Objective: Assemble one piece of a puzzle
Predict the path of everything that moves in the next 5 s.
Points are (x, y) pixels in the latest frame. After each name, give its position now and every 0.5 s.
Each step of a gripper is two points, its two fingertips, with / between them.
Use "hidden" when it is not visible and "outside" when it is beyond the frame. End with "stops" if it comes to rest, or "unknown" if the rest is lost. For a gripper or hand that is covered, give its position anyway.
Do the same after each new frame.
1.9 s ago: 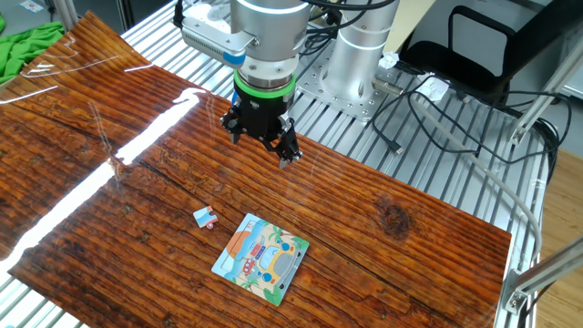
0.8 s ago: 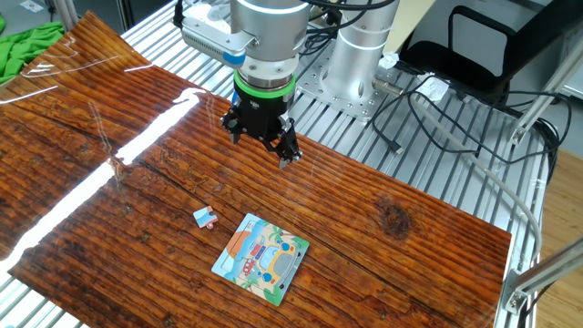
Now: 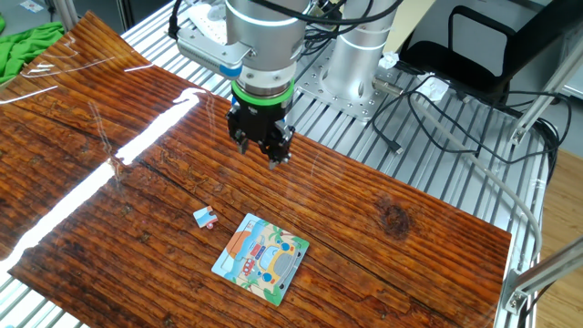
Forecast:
gripper: (273, 163)/(244, 149) (262, 159)/(256, 156) (257, 157)/(257, 157) (251, 161)/(251, 161) (246, 167)/(246, 167) (239, 176)/(239, 176) (229, 183)/(229, 183) (216, 195)/(216, 195) (207, 200)/(207, 200) (202, 207)/(202, 207) (202, 205)/(202, 205)

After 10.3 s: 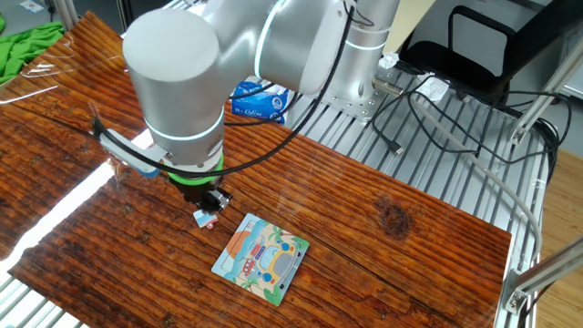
gripper: (205, 209)/(203, 208) (210, 217)/(197, 208) (213, 220)/(190, 207) (204, 217)/(199, 214) (202, 215)/(202, 215) stops

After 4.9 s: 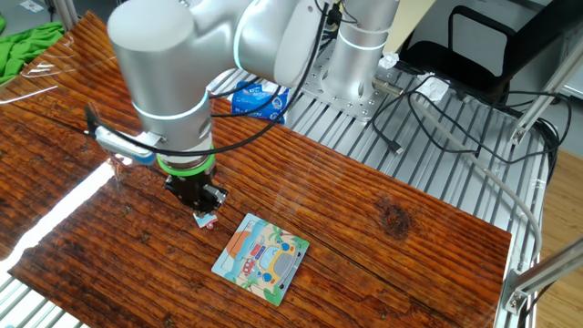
gripper: (203, 214)/(203, 214) (207, 214)/(204, 213) (214, 215)/(199, 207) (215, 217)/(200, 208) (219, 220)/(198, 207) (219, 221)/(198, 207) (219, 222)/(199, 207) (218, 221)/(198, 207) (218, 221)/(198, 207) stops

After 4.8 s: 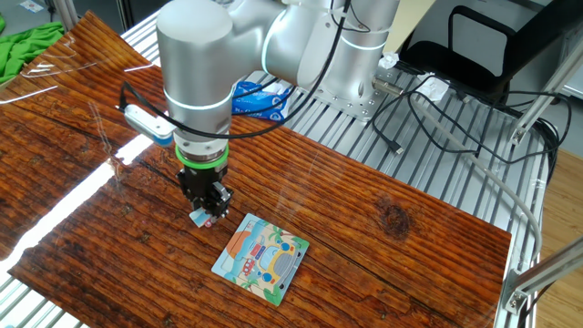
small blue and red puzzle piece: (202, 217) (203, 218) (205, 221) (210, 227) (223, 237) (232, 247) (238, 255) (240, 260) (237, 261) stops
gripper: (214, 218)/(200, 209) (214, 218)/(200, 209) (216, 220)/(201, 212) (222, 227)/(207, 218) (234, 237)/(219, 227) (246, 244)/(230, 235) (252, 256)/(235, 247) (253, 260)/(235, 251) stops

